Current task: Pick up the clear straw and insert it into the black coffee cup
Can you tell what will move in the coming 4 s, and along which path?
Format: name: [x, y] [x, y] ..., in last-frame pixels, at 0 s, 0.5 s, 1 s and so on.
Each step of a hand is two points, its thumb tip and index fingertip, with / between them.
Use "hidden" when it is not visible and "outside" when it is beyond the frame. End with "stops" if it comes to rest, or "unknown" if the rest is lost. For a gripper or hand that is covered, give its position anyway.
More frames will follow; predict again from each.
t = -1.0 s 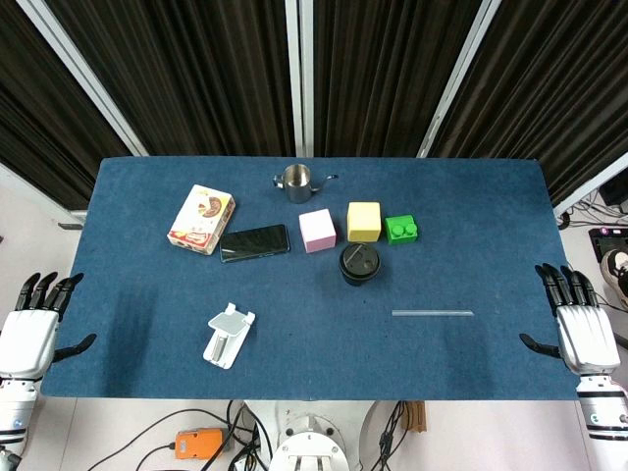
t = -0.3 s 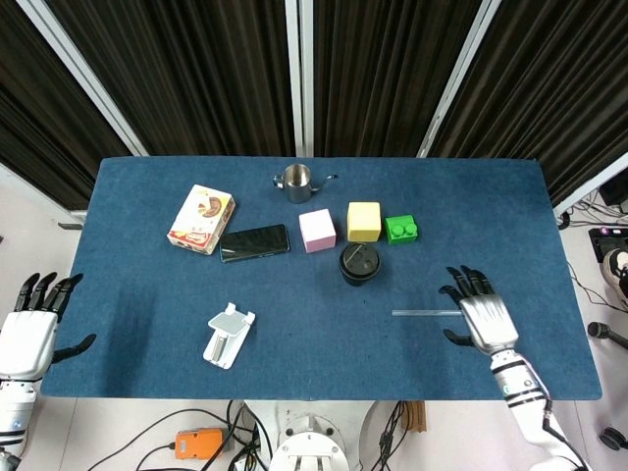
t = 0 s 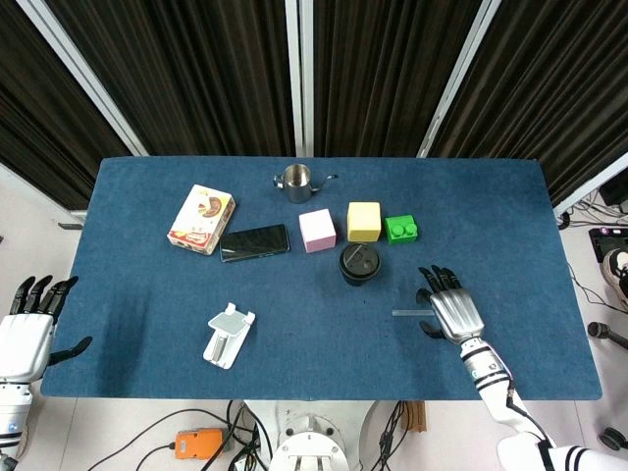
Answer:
clear straw: [433, 313] [433, 313] [433, 314] [425, 280] [387, 239] [360, 243] [362, 244] [362, 251] [368, 266]
right robot hand: [421, 323]/[418, 299] [418, 319]/[417, 304] [419, 315]/[419, 308] [413, 280]/[415, 270] [384, 241]/[382, 226] [359, 244]/[357, 231] [360, 245]/[359, 234] [357, 251]/[357, 234] [353, 256]/[355, 221]

